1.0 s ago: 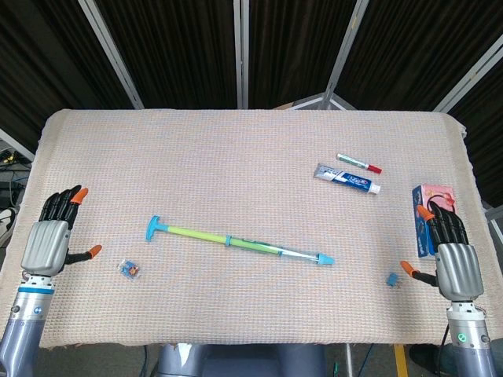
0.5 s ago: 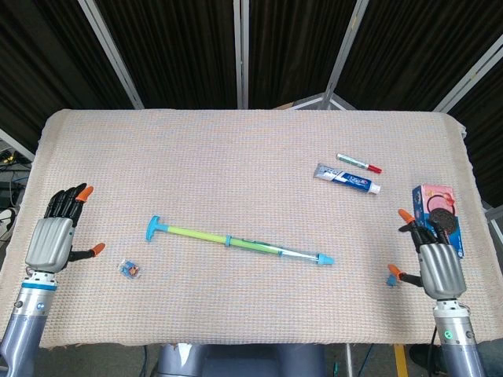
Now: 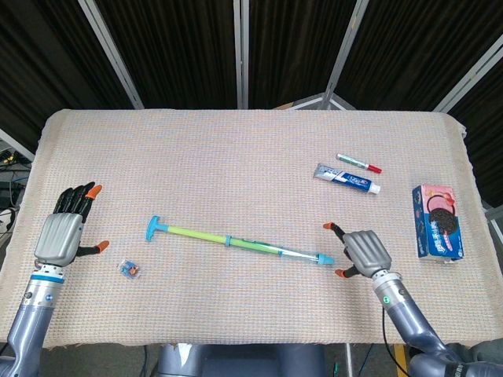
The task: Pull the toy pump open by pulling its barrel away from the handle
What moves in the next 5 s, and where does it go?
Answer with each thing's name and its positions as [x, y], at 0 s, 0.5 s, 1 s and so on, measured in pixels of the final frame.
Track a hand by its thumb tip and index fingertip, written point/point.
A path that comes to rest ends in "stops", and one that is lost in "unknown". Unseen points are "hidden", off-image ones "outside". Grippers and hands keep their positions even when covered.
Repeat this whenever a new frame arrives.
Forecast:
left robot hand: [108, 243]/[101, 186] [107, 243]/[99, 186] [108, 243]/[101, 187] [113, 243]/[108, 191] [143, 241]/[146, 213] [164, 242]/[168, 227] [167, 245]/[169, 232] [167, 246]/[170, 233] [167, 245]/[170, 234] [170, 246]/[171, 236] [167, 241]/[167, 232]
right robot hand: [336, 272]/[324, 226] [303, 270]/[295, 240] [300, 264]/[296, 245] [301, 259]/[298, 248] [303, 259]/[300, 248] [305, 258]/[302, 247] [307, 256]/[303, 245] [308, 256]/[304, 245] [309, 256]/[305, 245] [309, 256]/[306, 244] [314, 247]/[311, 235]

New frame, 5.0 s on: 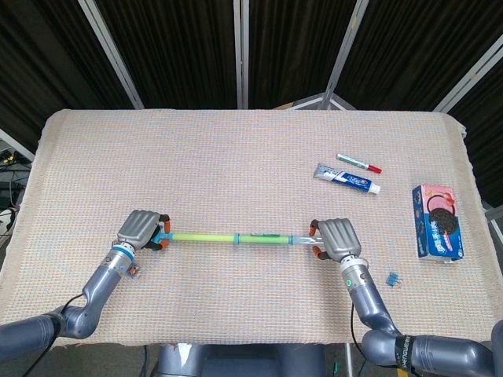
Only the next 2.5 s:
green and blue toy pump: [248, 239] [251, 231] [251, 228] [251, 226] [244, 227] [235, 227]
left robot hand: [167, 241]/[167, 232] [156, 236]/[155, 228] [143, 234]/[142, 225] [140, 233]/[139, 224] [136, 233]/[134, 207] [128, 233]/[127, 182]
right robot hand: [314, 247]/[311, 235] [334, 237]/[332, 225] [350, 231]/[347, 219] [356, 228]/[353, 217] [362, 231]/[357, 204] [367, 236]/[363, 184]

